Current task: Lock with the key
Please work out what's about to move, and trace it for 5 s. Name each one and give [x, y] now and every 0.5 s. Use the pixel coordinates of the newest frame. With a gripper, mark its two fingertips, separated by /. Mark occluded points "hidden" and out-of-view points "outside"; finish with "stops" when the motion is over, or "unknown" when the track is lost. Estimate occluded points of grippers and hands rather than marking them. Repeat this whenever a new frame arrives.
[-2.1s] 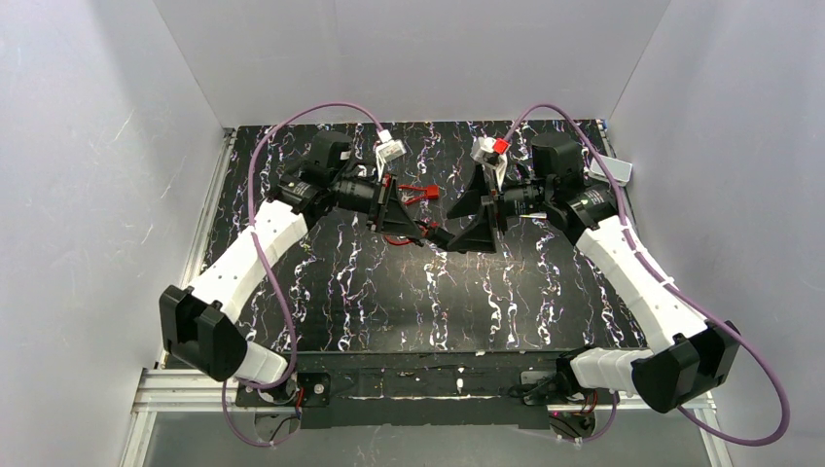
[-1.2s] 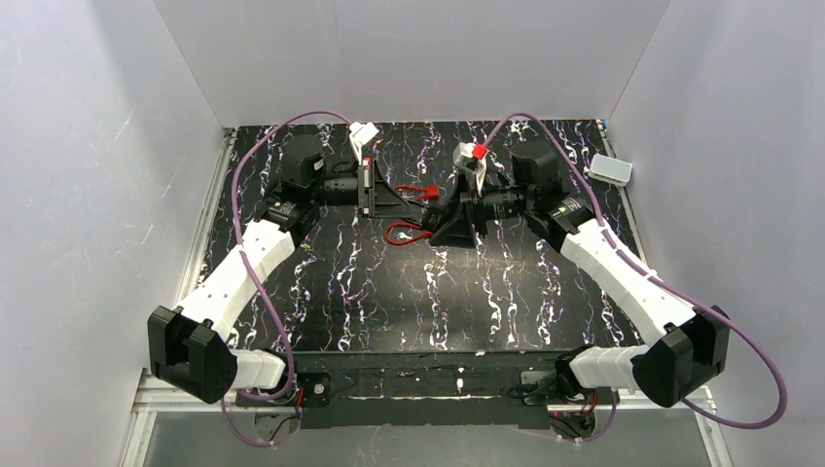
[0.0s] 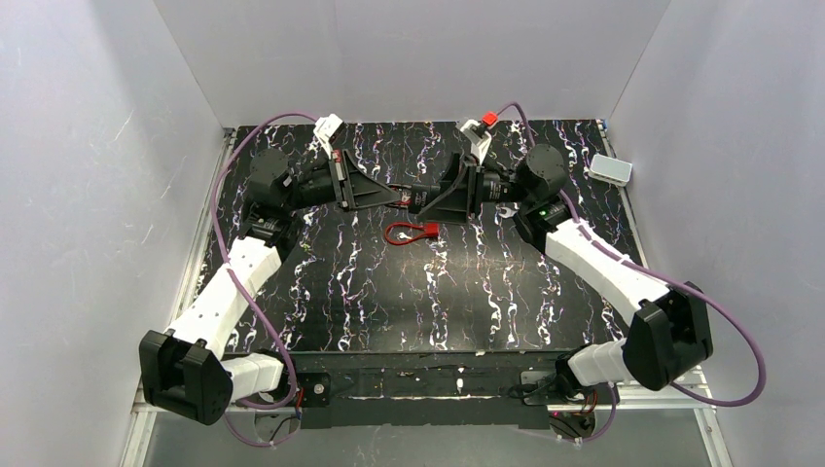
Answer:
left gripper: [401, 195]/[400, 201] [395, 192]/[394, 198] [389, 189]/[388, 194] [383, 187]/[383, 192] [392, 199]/[392, 204] [391, 195]/[391, 201] [392, 197]/[392, 203] stops
right gripper: [428, 192]/[419, 215] [426, 190]/[417, 211] [424, 188]/[415, 207] [421, 186]/[412, 202] [421, 186]/[412, 201] [421, 183]/[412, 199] [419, 185]/[411, 201] stops

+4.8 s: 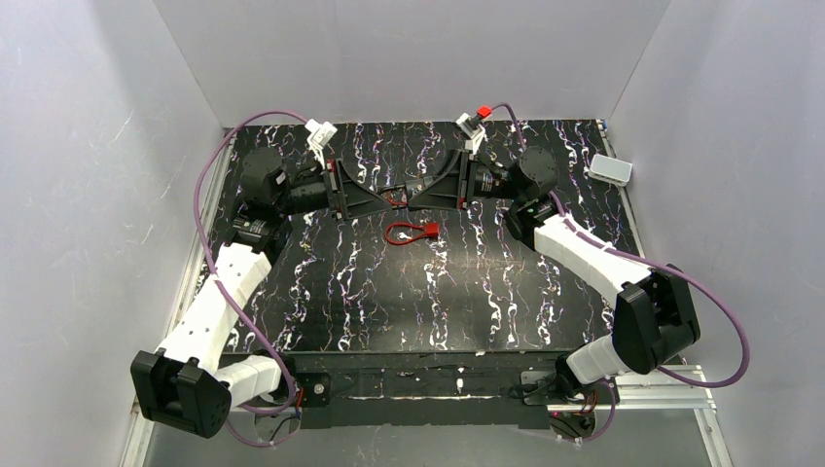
left gripper: [389, 203]/[389, 208] [390, 201]/[390, 206] [392, 198]/[392, 204] [394, 190]/[394, 197] [394, 187]/[393, 194] [390, 194]/[389, 200] [385, 199]/[385, 205] [382, 196]/[382, 202] [379, 196]/[379, 201] [379, 191]/[379, 198] [379, 179]/[379, 186]
right gripper: [416, 190]/[407, 204] [416, 190]/[407, 204] [416, 189]/[407, 204] [412, 194]/[400, 215] [409, 203]/[393, 230] [409, 204]/[394, 231] [407, 204]/[395, 228] [403, 199]/[393, 215] [399, 192]/[393, 202] [397, 184]/[391, 202] [400, 181]/[388, 209]

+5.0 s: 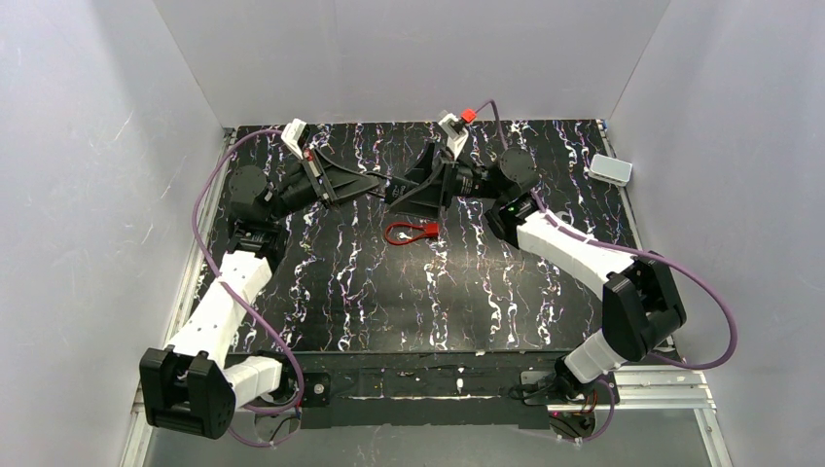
black padlock: [389, 188] [389, 187] [387, 192] [390, 203] [389, 209] [391, 210] [391, 210] [391, 210] stops
left gripper: [379, 179]/[379, 186] [377, 180]/[377, 186] [375, 189]/[375, 195] [376, 203]/[376, 209] [375, 209]/[375, 216] [381, 212]/[381, 218] [383, 212]/[383, 219] [383, 213]/[383, 220] [383, 214]/[383, 221] [378, 215]/[378, 222] [374, 214]/[374, 221]
right gripper: [400, 181]/[388, 209] [400, 182]/[388, 206] [398, 188]/[387, 208] [401, 196]/[390, 217] [403, 201]/[390, 226] [404, 201]/[392, 228] [404, 202]/[393, 229] [404, 203]/[393, 230] [403, 203]/[392, 230] [402, 203]/[392, 227] [408, 199]/[408, 214]

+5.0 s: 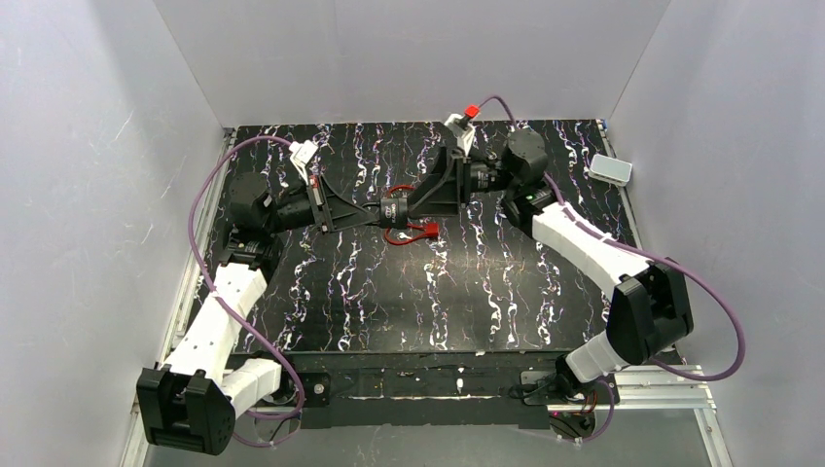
black padlock: [385, 214] [385, 218] [385, 221] [381, 217] [386, 239] [396, 270] [403, 274] stops
small key: [415, 213] [414, 216] [414, 220] [417, 216] [439, 208] [454, 206] [454, 207] [454, 209] [442, 225] [419, 261] [412, 286]
left gripper: [374, 214]/[374, 221] [373, 218]/[373, 224] [373, 221]/[373, 228] [367, 217]/[367, 224] [375, 238]/[375, 244] [391, 267]/[389, 274] [399, 270]/[397, 277] [407, 266]/[400, 274] [388, 250]/[369, 257] [342, 227]/[321, 235] [314, 218]/[295, 233]
right gripper: [409, 199]/[409, 213] [410, 207]/[410, 218] [412, 215]/[412, 222] [420, 213]/[420, 219] [446, 208]/[446, 214] [460, 208]/[460, 213] [460, 208]/[460, 214] [459, 210]/[459, 215] [446, 224]/[447, 229] [417, 257]/[422, 260] [409, 280]/[416, 281]

